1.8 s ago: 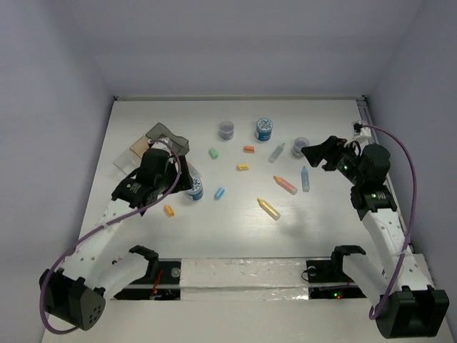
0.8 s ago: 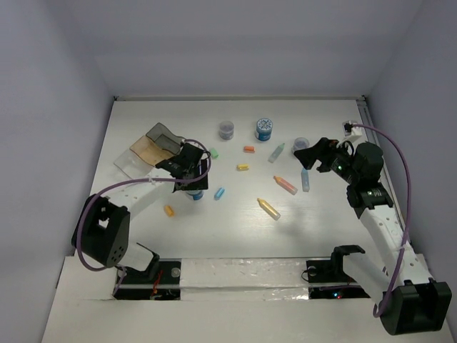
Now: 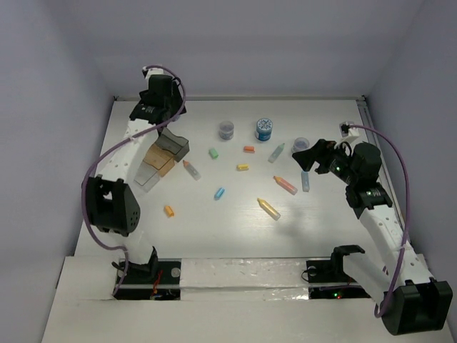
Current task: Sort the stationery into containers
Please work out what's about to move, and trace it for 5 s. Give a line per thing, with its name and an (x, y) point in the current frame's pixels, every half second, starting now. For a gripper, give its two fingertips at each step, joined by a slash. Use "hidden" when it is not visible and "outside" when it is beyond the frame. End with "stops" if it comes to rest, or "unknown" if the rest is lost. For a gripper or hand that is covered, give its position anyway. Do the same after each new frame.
blue jar with patterned lid: (172, 112) (164, 123) (162, 131) (163, 137) stops
blue jar with patterned lid: (264, 129) (264, 129) (264, 129) (264, 129) (264, 129) (264, 129) (265, 130) (265, 131) (265, 130) (265, 129) (241, 121)
left gripper: (161, 111)/(184, 112) (154, 121)/(175, 120) (151, 127)/(174, 125) (151, 130)/(177, 128) (152, 113)/(192, 115) (242, 112)/(273, 117) (249, 122)/(279, 129) (254, 129)/(280, 136) (256, 129)/(276, 134) (255, 128)/(275, 134) (230, 121)/(251, 125)

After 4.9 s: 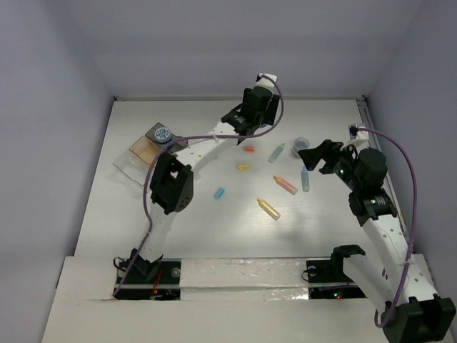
blue jar with patterned lid: (261, 118) (184, 129) (172, 136) (176, 141) (176, 141) (176, 143) stops
left gripper: (251, 119)/(272, 124) (172, 127)/(193, 127) (161, 137)/(181, 134) (165, 140)/(186, 136) (165, 138)/(187, 134) (159, 134)/(189, 131) (153, 131)/(191, 127) (162, 113)/(186, 123) (150, 151)/(179, 154) (154, 160)/(182, 164) (155, 160)/(183, 164)
right gripper: (309, 170)/(298, 152) (309, 170)/(298, 152) (308, 171)/(296, 153) (308, 171)/(296, 153) (308, 171)/(296, 153) (307, 171)/(295, 153) (307, 171)/(295, 154) (290, 173)/(278, 160) (244, 154)/(247, 150) (223, 137)/(237, 135) (219, 134)/(233, 132)

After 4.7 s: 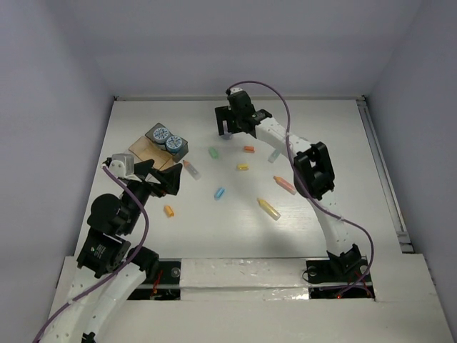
small clear lidded cup: (226, 130) (225, 131) (223, 128) hidden hidden hidden hidden (160, 160) hidden (160, 160) (160, 160)
left gripper: (154, 160)/(182, 164) (156, 160)/(184, 164) (153, 159)/(182, 162) (145, 158)/(174, 160) (140, 158)/(169, 159) (140, 158)/(169, 159) (142, 157)/(171, 159) (159, 152)/(185, 156) (226, 130)/(245, 148) (265, 139)/(289, 151) (284, 145)/(308, 155)
right gripper: (221, 134)/(235, 132) (219, 134)/(232, 132) (217, 133)/(230, 130) (171, 144)/(185, 144) (148, 155)/(162, 157) (153, 156)/(167, 159) (164, 154)/(180, 158) (253, 142)/(269, 145) (298, 160)/(312, 162) (318, 167)/(324, 151) (321, 171)/(321, 147)

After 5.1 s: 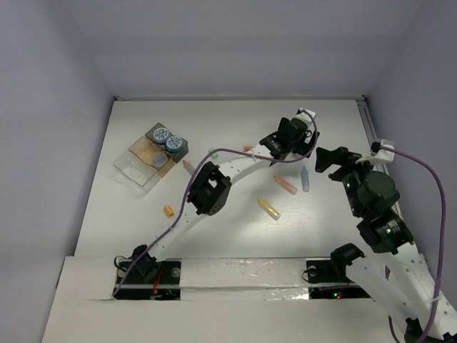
left gripper: (285, 146)/(309, 156) (287, 147)/(311, 159) (292, 148)/(308, 156) (292, 148)/(308, 156) (292, 148)/(308, 156) (291, 149)/(307, 156) (257, 148)/(274, 154) (185, 146)/(203, 146) (129, 146)/(148, 143) (134, 147)/(153, 144) (137, 149)/(155, 145)
right gripper: (318, 171)/(318, 148) (316, 173)/(313, 149) (315, 174)/(312, 149) (316, 174)/(313, 150) (317, 174)/(314, 150) (317, 175)/(314, 151) (314, 176)/(311, 152) (308, 175)/(304, 154) (303, 175)/(299, 155) stops

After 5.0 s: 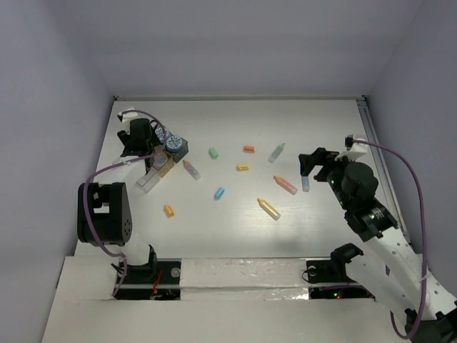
yellow highlighter: (268, 209) (268, 209) (268, 209) (268, 209) (268, 209) (268, 209) (268, 209) (268, 209) (254, 186) (225, 157) (211, 161)
left gripper: (137, 149)/(155, 145) (130, 151)/(161, 144) (138, 134)/(176, 128) (168, 146)/(196, 154) (185, 162)/(207, 172) (183, 164)/(207, 176) (182, 164)/(206, 174) (182, 163)/(206, 173) (191, 165)/(214, 177) (196, 163)/(220, 180) (200, 167)/(214, 176)
right gripper: (303, 176)/(299, 155) (303, 176)/(299, 155) (301, 177)/(297, 158) (286, 179)/(279, 167) (270, 187)/(266, 178) (265, 181)/(262, 176) (260, 202)/(272, 197) (262, 204)/(270, 200) (252, 185)/(250, 179) (230, 160)/(220, 151) (213, 164)/(206, 156)

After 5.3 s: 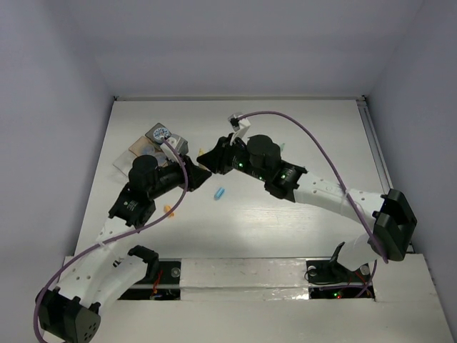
yellow highlighter: (202, 164) (201, 163) (199, 164) (200, 165) (201, 166) (201, 166) (201, 166) (208, 170) (213, 173) stops
yellow highlighter cap: hidden hidden (243, 167) (243, 167) (244, 167) (244, 166) (243, 165) (236, 146) (228, 138) (223, 143) (217, 149)
left gripper: (202, 169)/(211, 174) (201, 168)/(210, 173) (199, 169)/(208, 173) (200, 171)/(210, 175) (201, 172)/(211, 176) (201, 172)/(211, 176) (201, 172)/(211, 176) (210, 176)/(217, 182) (219, 179)/(223, 186) stops
right gripper: (204, 166)/(197, 159) (217, 161)/(210, 153) (242, 161)/(233, 155) (244, 173)/(240, 170) (238, 172)/(245, 171) (240, 169)/(246, 167) (240, 168)/(245, 165) (234, 150)/(234, 146) (226, 141)/(224, 136) (221, 146)/(222, 141) (217, 152)/(219, 145)

